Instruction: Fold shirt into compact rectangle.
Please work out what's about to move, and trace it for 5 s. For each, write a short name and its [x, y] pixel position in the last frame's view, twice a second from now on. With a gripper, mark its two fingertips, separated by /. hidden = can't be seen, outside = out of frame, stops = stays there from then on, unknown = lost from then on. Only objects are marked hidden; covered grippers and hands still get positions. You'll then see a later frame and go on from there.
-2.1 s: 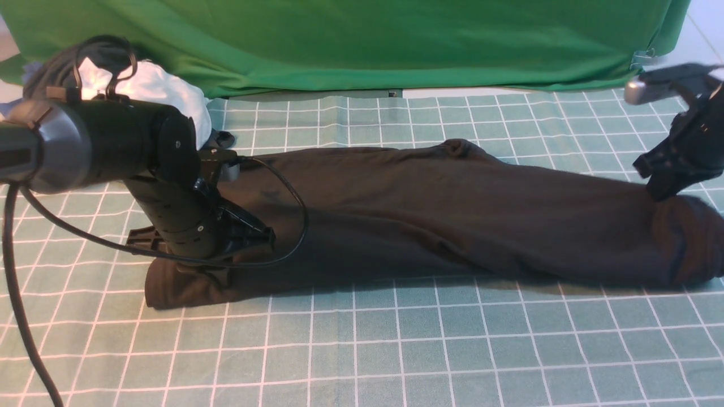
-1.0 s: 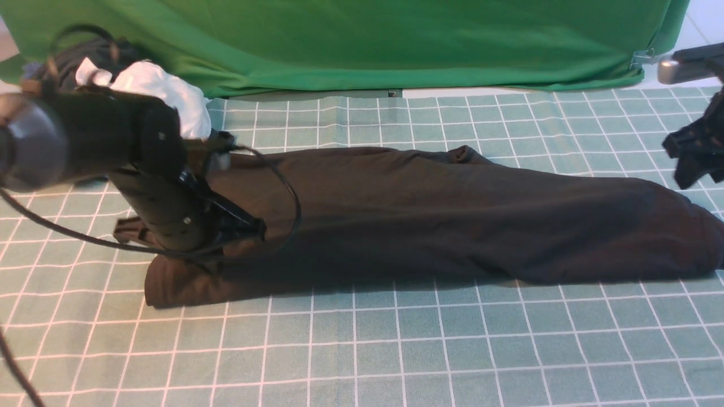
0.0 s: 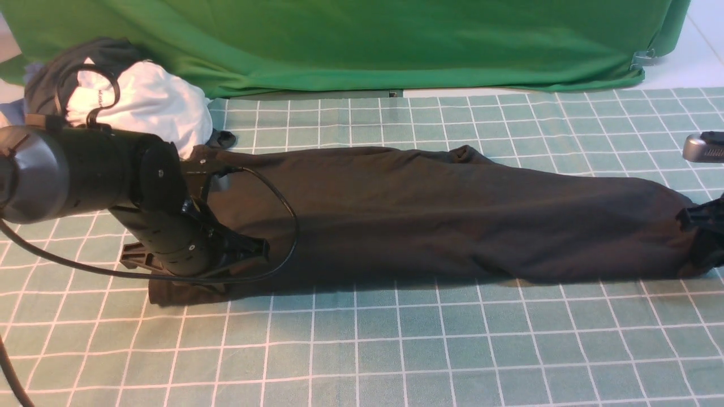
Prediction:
dark shirt: [419, 223] [426, 228] [430, 232] [430, 232] [433, 232] [457, 229] [428, 228] [377, 230] [360, 231] stops
robot's left gripper: [224, 295]/[225, 295] [226, 296]/[227, 296] [209, 275]/[210, 275] [205, 274]/[206, 274] [201, 281]/[202, 281] [129, 246]/[130, 246] [135, 249]/[136, 248] [144, 242]/[145, 241] [145, 241]/[146, 241] [153, 237]/[154, 237] [236, 252]/[242, 252]
robot's right gripper: [696, 256]/[712, 257] outside outside [699, 265]/outside [716, 269]/[720, 269] outside [591, 98]/[595, 98] [323, 198]/[327, 197] [243, 210]/[264, 212] [299, 158]/[315, 155] [502, 90]/[503, 90]

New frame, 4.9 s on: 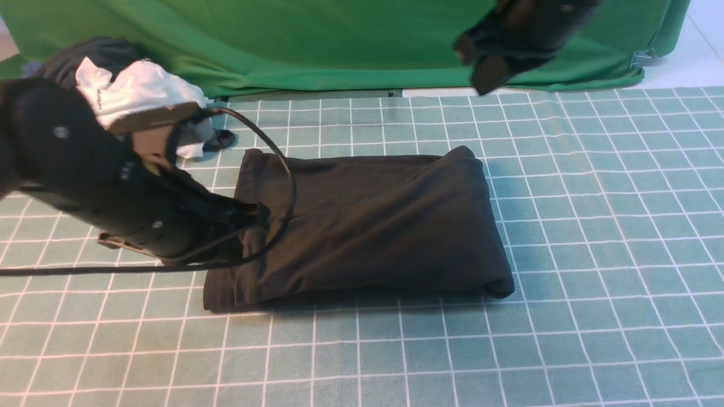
robot's left gripper: [232, 254]/[235, 253] [234, 237]/[282, 236] [252, 249]/[267, 250] [234, 205]/[238, 206] [202, 209]/[229, 218] [178, 170]/[216, 177] [296, 248]/[296, 248] [274, 259]/[274, 259] [203, 190]/[205, 190] [74, 272]/[75, 272] [72, 289]/[73, 289]
robot's right gripper: [475, 82]/[476, 82] [613, 134]/[614, 134] [646, 118]/[646, 118] [645, 121]/[646, 121] [639, 124]/[640, 124] [571, 164]/[571, 164] [467, 232]/[467, 232] [474, 262]/[474, 262] [618, 52]/[619, 52] outside outside

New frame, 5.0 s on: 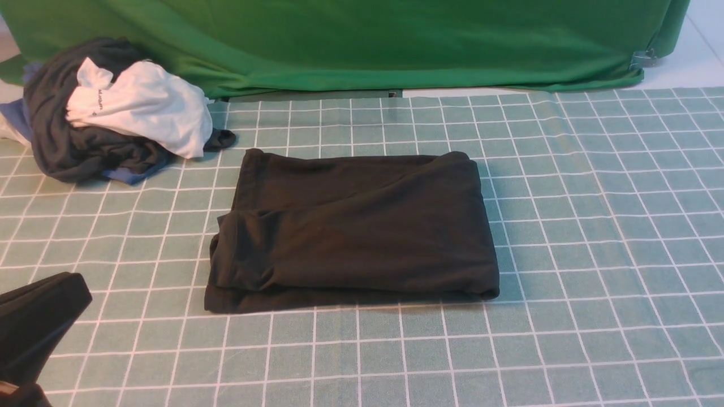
robot's left gripper: [72, 289]/[73, 289] [70, 288]/[72, 288] [15, 272]/[17, 272] [28, 342]/[30, 342] stops

